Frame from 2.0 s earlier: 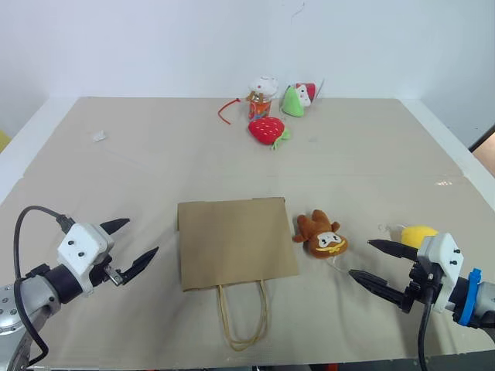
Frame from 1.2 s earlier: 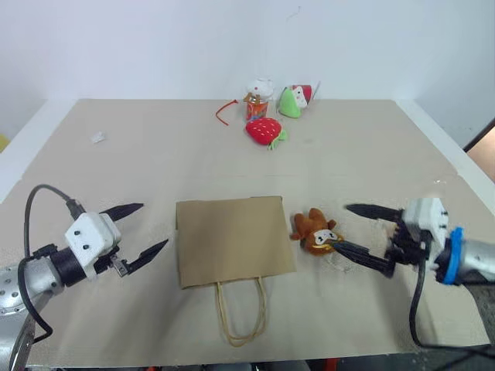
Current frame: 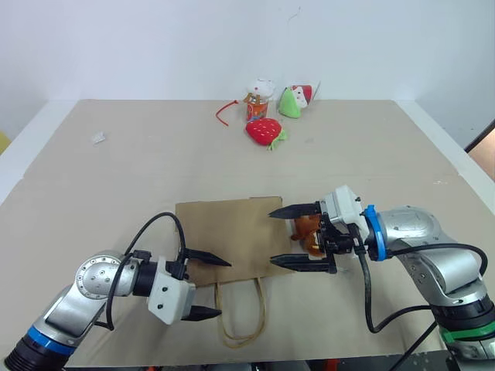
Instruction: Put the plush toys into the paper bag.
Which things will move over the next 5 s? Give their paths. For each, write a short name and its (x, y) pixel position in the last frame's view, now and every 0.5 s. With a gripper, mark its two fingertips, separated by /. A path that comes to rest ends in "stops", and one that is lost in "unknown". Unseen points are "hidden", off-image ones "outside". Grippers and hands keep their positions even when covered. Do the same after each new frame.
brown paper bag: (235, 243) (235, 243) (236, 233) (237, 207) (239, 186) (239, 184) (238, 185) (240, 185) (240, 189) (241, 194) (242, 197)
left gripper: (232, 265)/(222, 311) (237, 268)/(224, 314) (242, 250)/(231, 289) (238, 210)/(234, 229) (235, 172)/(237, 176) (237, 168)/(239, 171) (236, 176)/(238, 179) (239, 176)/(241, 179) (239, 167)/(242, 171) (239, 156)/(242, 159) (242, 151)/(246, 155)
right gripper: (268, 215)/(270, 260) (268, 217)/(269, 262) (268, 216)/(268, 259) (266, 213)/(265, 250) (264, 206)/(261, 229) (254, 201)/(253, 206) (276, 203)/(275, 207) (258, 196)/(256, 201) (250, 205)/(248, 210) (244, 219)/(241, 225) (241, 228)/(237, 233)

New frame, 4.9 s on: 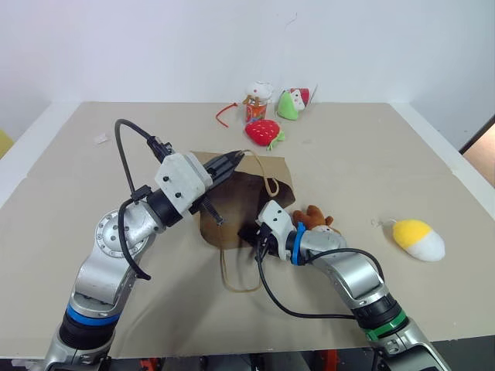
brown paper bag: (241, 197) (241, 197) (239, 197) (239, 196) (241, 191) (238, 184) (237, 182) (236, 182) (235, 183) (235, 184) (231, 175)
brown monkey plush toy: (319, 233) (319, 233) (319, 233) (319, 233) (319, 233) (318, 230) (312, 212) (292, 207) (272, 202) (251, 193) (244, 183)
left gripper: (241, 150)/(244, 154) (245, 147)/(248, 151) (241, 134)/(245, 138) (231, 132)/(235, 135) (222, 143)/(225, 147) (229, 154)/(232, 157) (224, 151)/(228, 154) (220, 144)/(224, 147) (217, 137)/(220, 139) (221, 134)/(225, 136) (229, 138)/(233, 141)
right gripper: (241, 228)/(237, 233) (240, 228)/(237, 233) (238, 227)/(235, 233) (243, 222)/(237, 231) (273, 205)/(258, 227) (336, 205)/(321, 227) (323, 221)/(315, 231) (305, 215)/(297, 227) (287, 209)/(278, 223) (268, 201)/(260, 216) (254, 189)/(246, 202)

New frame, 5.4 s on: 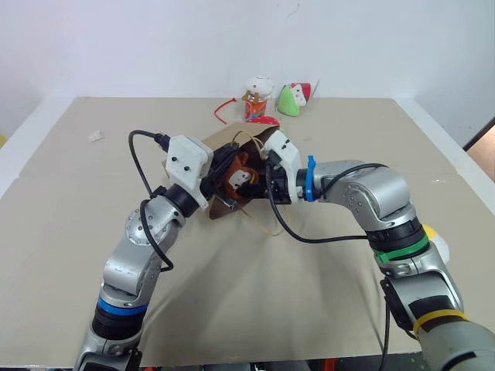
brown paper bag: (227, 168) (231, 172) (237, 173) (238, 177) (239, 179) stops
yellow and white capsule plush toy: (423, 243) (423, 243) (423, 243) (423, 243) (424, 243) (335, 207) (261, 178) (247, 178) (242, 191) (240, 201) (243, 198)
left gripper: (235, 142)/(239, 145) (235, 138)/(239, 141) (231, 136)/(235, 139) (234, 142)/(237, 145) (236, 141)/(239, 144) (236, 135)/(240, 138) (236, 131)/(240, 134) stops
right gripper: (243, 179)/(235, 191) (240, 163)/(230, 184) (324, 163)/(309, 187) (417, 217)/(392, 230) (428, 235)/(412, 240) (339, 200)/(326, 206) (265, 172)/(253, 179) (260, 165)/(241, 184) (278, 189)/(260, 208) (288, 210)/(270, 228) (283, 211)/(276, 219)

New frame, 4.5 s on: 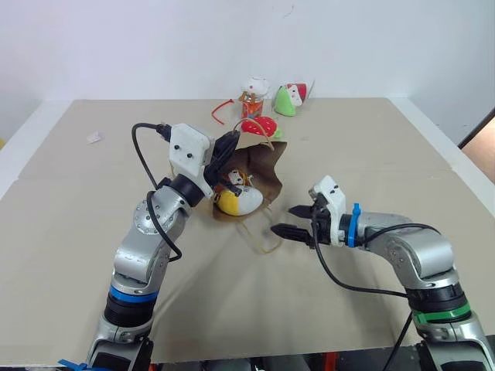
brown paper bag: (241, 182) (243, 179) (257, 180) (270, 183) (271, 185) stops
brown monkey plush toy: (231, 182) (233, 181) (258, 188) (280, 194) (280, 193) (280, 193) (280, 193) (280, 193) hidden hidden hidden
yellow and white capsule plush toy: (240, 201) (243, 198) (249, 196) (256, 194) (262, 191) (262, 191) (262, 191) (262, 191) (262, 190) (261, 189) hidden
left gripper: (237, 130)/(241, 133) (236, 130)/(240, 133) (237, 131)/(241, 134) (241, 133)/(248, 137) (233, 131)/(265, 153) (235, 134)/(268, 159) (231, 145)/(258, 176) (230, 162)/(253, 197) (234, 171)/(257, 204) (239, 171)/(264, 199) (249, 177)/(262, 191)
right gripper: (288, 210)/(270, 228) (283, 211)/(276, 219) (303, 192)/(300, 196) (319, 169)/(314, 177) (330, 145)/(312, 172) (347, 130)/(326, 155) (337, 166)/(330, 176) (295, 200)/(294, 204) (265, 206)/(264, 209) (262, 201)/(260, 205) (262, 202)/(260, 206)

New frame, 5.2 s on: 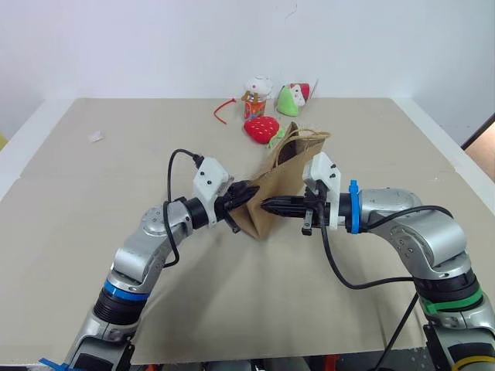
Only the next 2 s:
brown paper bag: (276, 182) (269, 187) (263, 207) (258, 227) (254, 243)
left gripper: (254, 182)/(260, 187) (237, 182)/(239, 185) (222, 185)/(223, 194) (215, 176)/(215, 197) (210, 168)/(209, 200)
right gripper: (262, 202)/(261, 206) (307, 152)/(309, 180) (328, 137)/(331, 176) (332, 140)/(334, 178) (335, 142)/(337, 180)

